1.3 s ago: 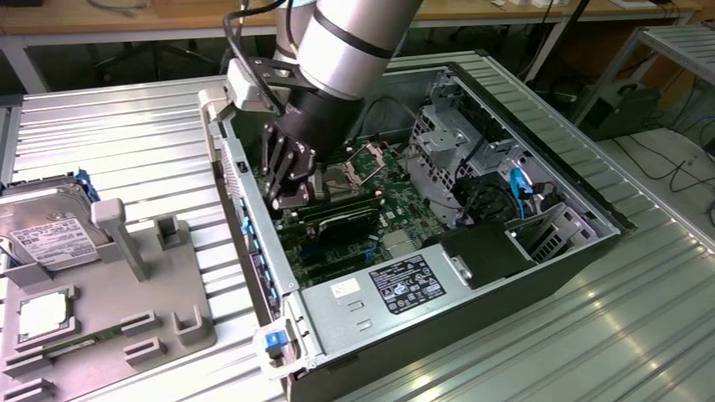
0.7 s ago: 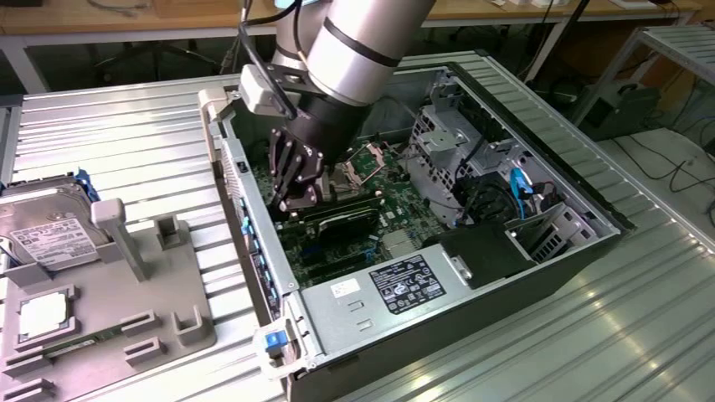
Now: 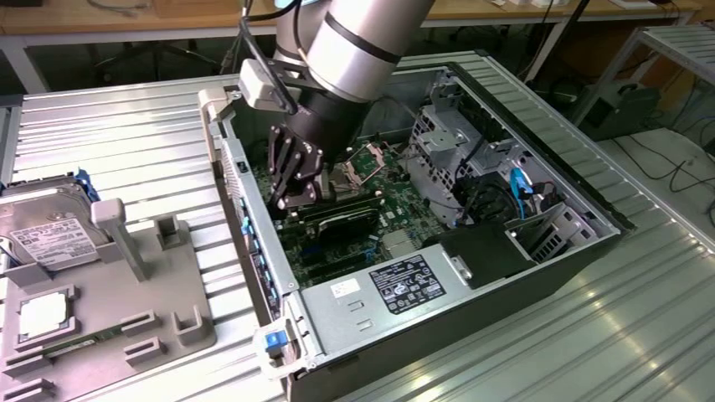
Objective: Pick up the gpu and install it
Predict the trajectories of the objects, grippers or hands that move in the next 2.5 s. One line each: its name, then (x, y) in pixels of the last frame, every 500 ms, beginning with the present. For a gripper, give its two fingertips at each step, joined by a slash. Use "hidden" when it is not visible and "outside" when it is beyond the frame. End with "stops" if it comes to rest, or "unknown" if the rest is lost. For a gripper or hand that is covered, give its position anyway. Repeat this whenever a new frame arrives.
gripper: (272, 216)/(272, 216) (271, 217)/(271, 217) (271, 219)/(272, 219) (279, 218)/(279, 219) (284, 217)/(284, 217) (292, 216)/(292, 216)

